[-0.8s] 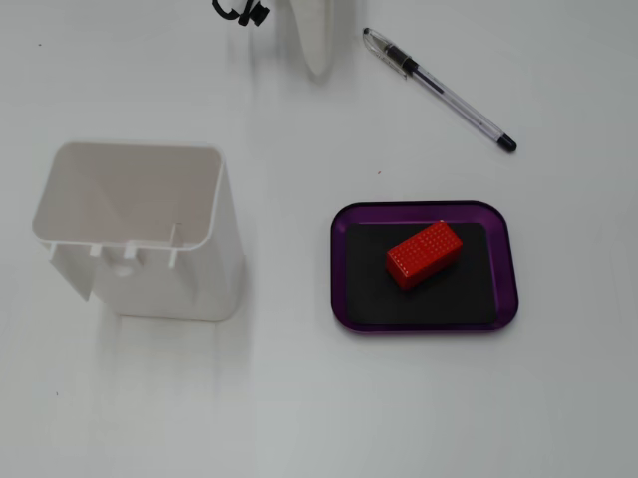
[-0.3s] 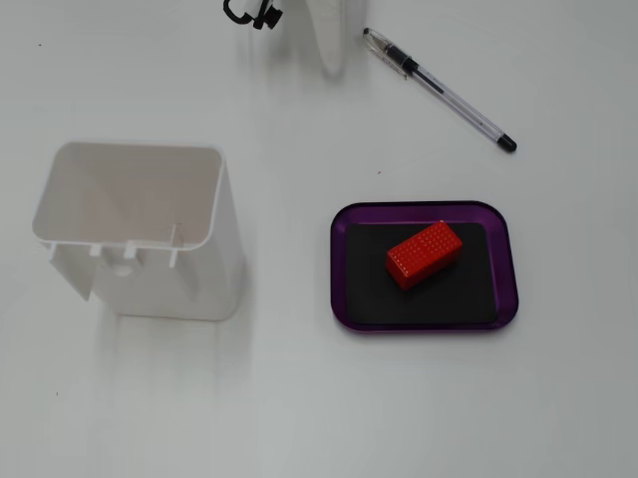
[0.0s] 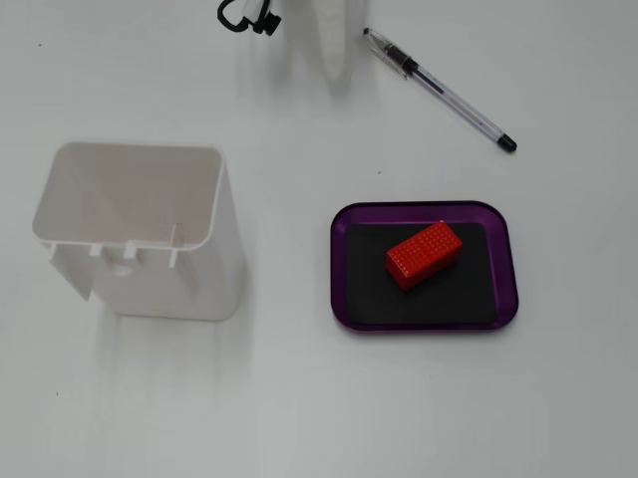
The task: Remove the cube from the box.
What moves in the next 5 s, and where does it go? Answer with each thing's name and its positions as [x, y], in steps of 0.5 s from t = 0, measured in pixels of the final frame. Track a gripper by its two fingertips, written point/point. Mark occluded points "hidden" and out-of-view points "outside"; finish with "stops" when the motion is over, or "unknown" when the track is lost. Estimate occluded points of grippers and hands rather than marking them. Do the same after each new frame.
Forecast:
red rectangular block: [424, 255] [424, 255] [424, 255] [424, 255] [423, 256] [424, 238] [417, 205] [379, 159] [340, 113] [327, 99] [331, 106]
white robot gripper: [335, 80]/[335, 73] [339, 48]/[338, 43] [409, 198]/[400, 172] [437, 273]/[423, 231] [432, 287]/[421, 241] [428, 271]/[420, 226] [421, 236]/[413, 193] [382, 187]/[376, 147] [343, 137]/[338, 101] [330, 97]/[326, 70] [334, 62]/[330, 48]

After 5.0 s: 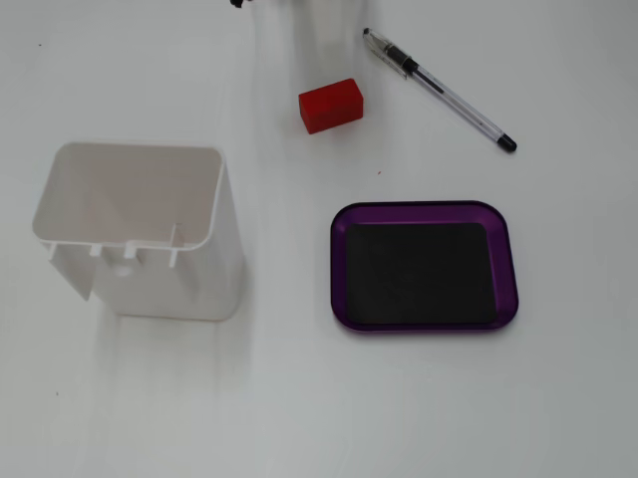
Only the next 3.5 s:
white robot gripper: [334, 62]/[330, 48] [307, 70]/[306, 58] [280, 79]/[282, 68] [281, 84]/[284, 74] [310, 81]/[311, 73] [313, 76]/[313, 70] stops

